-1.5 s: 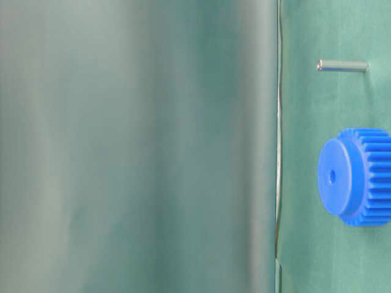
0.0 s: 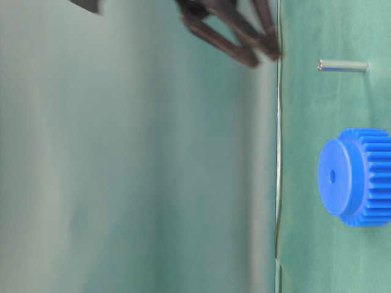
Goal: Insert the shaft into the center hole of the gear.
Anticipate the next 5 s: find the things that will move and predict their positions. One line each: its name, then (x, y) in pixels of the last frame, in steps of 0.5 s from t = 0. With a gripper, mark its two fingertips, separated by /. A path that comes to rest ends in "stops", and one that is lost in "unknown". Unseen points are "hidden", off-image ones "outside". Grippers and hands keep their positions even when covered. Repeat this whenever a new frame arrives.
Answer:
metal shaft: (343, 66) (343, 66) (342, 67) (338, 69) (298, 78) (265, 92) (266, 162) (300, 175) (307, 176) (304, 176) (300, 179)
black robot gripper: (278, 57)/(255, 65) (313, 63)/(288, 69) (333, 67)/(311, 71) (329, 68)/(319, 70) (289, 76)/(284, 76) (257, 91)/(252, 91) (258, 162)/(254, 160) (293, 177)/(289, 174) (300, 179)/(296, 176) (297, 178)/(292, 176) (292, 181)/(287, 178)

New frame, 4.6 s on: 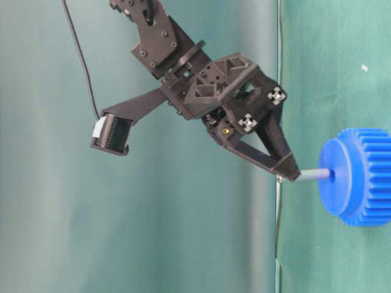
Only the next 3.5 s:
metal shaft: (303, 176) (299, 179) (328, 176) (335, 178) (337, 179) hidden hidden (348, 178)
black robot gripper: (296, 178)/(291, 176) (291, 181)/(287, 179) (323, 176)/(318, 175) (329, 180)/(324, 178) (332, 181)/(327, 179) (335, 182)/(321, 175) (308, 171)/(289, 163) (259, 152)/(241, 148)

